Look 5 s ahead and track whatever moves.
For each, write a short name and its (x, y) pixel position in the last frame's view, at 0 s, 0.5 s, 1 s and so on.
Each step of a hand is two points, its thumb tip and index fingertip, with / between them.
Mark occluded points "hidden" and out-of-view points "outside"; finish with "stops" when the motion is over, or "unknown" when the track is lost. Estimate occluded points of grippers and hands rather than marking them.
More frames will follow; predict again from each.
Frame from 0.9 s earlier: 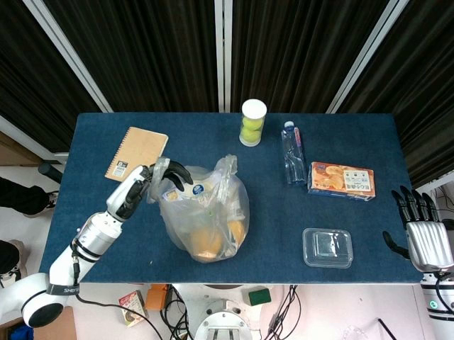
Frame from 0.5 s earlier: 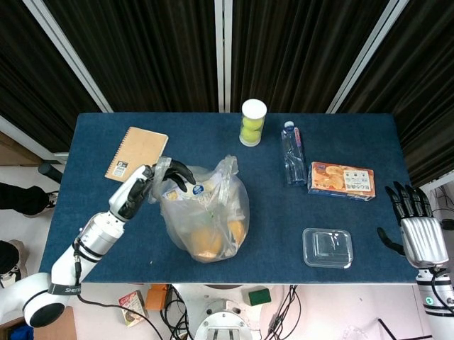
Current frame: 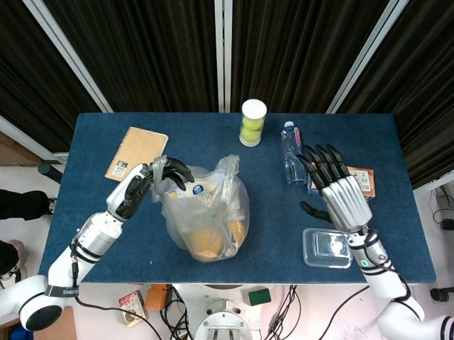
left robot hand: (148, 175)/(194, 181) (153, 172)/(197, 180) (157, 171)/(202, 182) (163, 174)/(211, 183) (170, 176)/(217, 179) (175, 173)/(228, 180) (187, 172)/(234, 186) (189, 175)/(234, 185) (175, 167)/(216, 181) (172, 162)/(207, 172) (184, 153)/(221, 156)
right robot hand: (301, 203)/(298, 156) (233, 198)/(219, 149) (225, 198)/(200, 140) (216, 187)/(191, 122) (210, 177)/(184, 111) (207, 172)/(175, 103) (189, 156)/(172, 96) (197, 140)/(187, 73) (221, 147)/(207, 81) (241, 164)/(227, 100) (277, 189)/(276, 124)

